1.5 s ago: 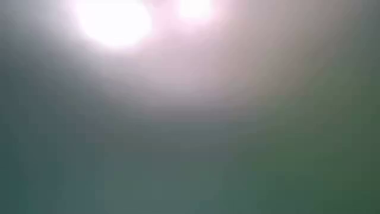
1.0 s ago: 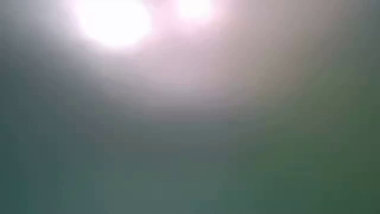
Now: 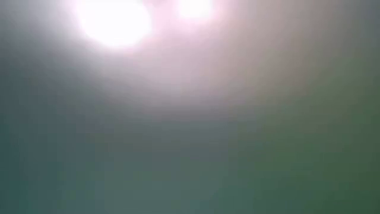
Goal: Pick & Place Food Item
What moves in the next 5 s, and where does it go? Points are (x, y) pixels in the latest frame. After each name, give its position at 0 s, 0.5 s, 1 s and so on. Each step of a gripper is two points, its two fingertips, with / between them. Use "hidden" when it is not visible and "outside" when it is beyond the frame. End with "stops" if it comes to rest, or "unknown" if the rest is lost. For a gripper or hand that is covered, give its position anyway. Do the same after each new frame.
robot's right gripper: outside outside outside outside/(260, 7) (234, 46)/(235, 55) (213, 85)/(217, 93) (209, 103)/(213, 111) (202, 116)/(209, 124) (194, 122)/(205, 134) (195, 124)/(201, 130) (197, 126)/(197, 126)

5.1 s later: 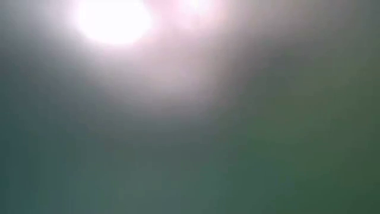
robot's right gripper: (197, 126)/(197, 126) (191, 109)/(192, 110) (196, 76)/(197, 76) (228, 47)/(228, 47) (282, 7)/(282, 7) outside outside outside outside outside outside

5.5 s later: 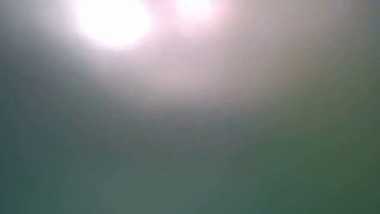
robot's right gripper: outside (306, 41)/(307, 42) (259, 69)/(262, 66) (216, 73)/(219, 77) (204, 78)/(207, 88) (184, 96)/(189, 105) (167, 115)/(173, 124) (166, 118)/(172, 126) (154, 126)/(161, 134) (153, 128)/(160, 135) (154, 128)/(156, 130)

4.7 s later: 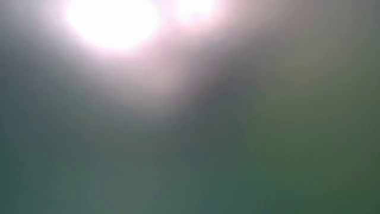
robot's right gripper: (155, 130)/(160, 136) (155, 129)/(156, 130) (156, 131)/(156, 131) (185, 131)/(185, 131) (220, 139)/(220, 139) (223, 142)/(223, 142) (219, 140)/(222, 143) (217, 127)/(222, 134) (209, 120)/(213, 127) (208, 132)/(212, 138) (207, 135)/(212, 140)

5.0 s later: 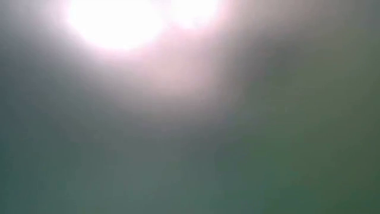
robot's right gripper: (207, 135)/(212, 140) (209, 136)/(210, 138) (209, 137)/(209, 137) (208, 129)/(208, 129) (211, 98)/(211, 98) (229, 71)/(229, 71) (237, 74)/(237, 74) (250, 101)/(250, 102) (269, 109)/(269, 115) (278, 132)/(271, 133) (270, 140)/(264, 140)

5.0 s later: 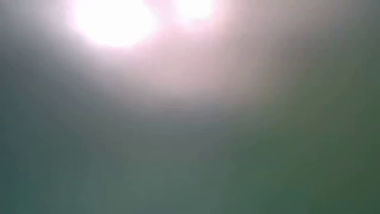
robot's right gripper: (270, 140)/(264, 140) (268, 156)/(263, 153) (263, 156)/(257, 152) (262, 156)/(259, 153) (260, 154)/(260, 154) (258, 152)/(258, 152) (248, 125)/(248, 125) (246, 98)/(246, 99) (267, 59)/(267, 60) (313, 46)/(313, 47) outside

